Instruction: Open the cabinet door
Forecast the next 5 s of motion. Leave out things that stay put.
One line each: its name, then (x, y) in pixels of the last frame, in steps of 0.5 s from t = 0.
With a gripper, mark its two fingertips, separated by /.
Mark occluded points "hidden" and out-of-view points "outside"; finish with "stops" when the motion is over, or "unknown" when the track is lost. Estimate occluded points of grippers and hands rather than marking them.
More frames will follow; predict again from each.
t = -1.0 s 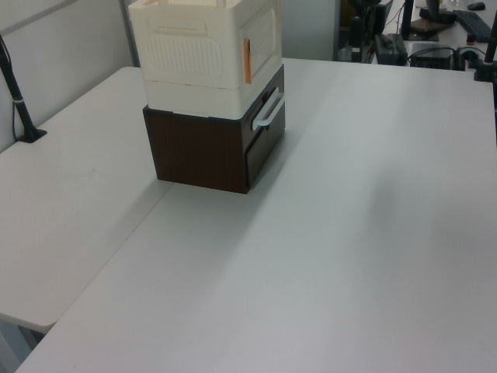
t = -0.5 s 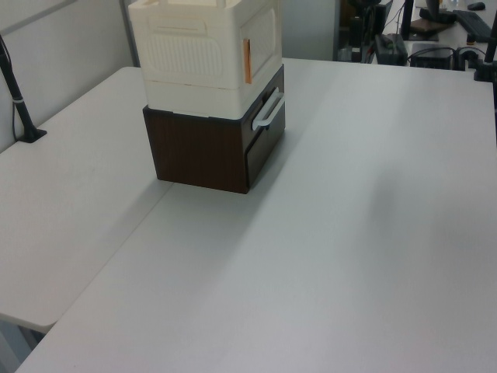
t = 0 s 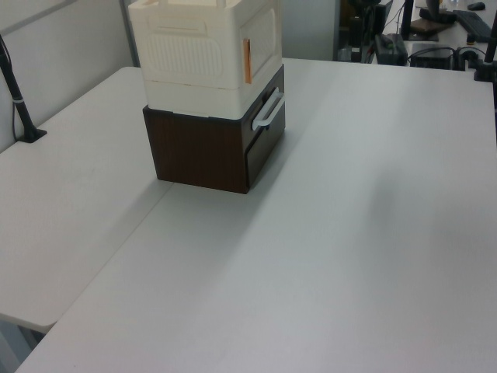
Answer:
gripper: (364, 46)/(356, 61) (346, 39)/(336, 55) (303, 40)/(286, 52) (268, 40)/(251, 51) (258, 42)/(244, 54) (250, 48)/(244, 55) (248, 51)/(245, 54) (258, 54)/(256, 56) (305, 58)/(297, 70) (304, 30)/(293, 45) (274, 2)/(263, 16)

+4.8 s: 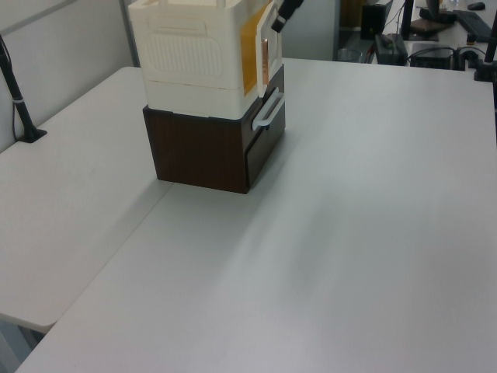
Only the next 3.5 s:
cream cabinet door with copper handle: (268, 44) (268, 44) (269, 44) (275, 44) (293, 42) (318, 35) (327, 27) (328, 22)
gripper: (285, 14)/(274, 29) (261, 6)/(249, 21) (251, 21)/(241, 37) (258, 25)/(249, 43) (290, 35)/(284, 53) (332, 38)/(327, 57) (356, 17)/(345, 34) (354, 27)/(344, 43)

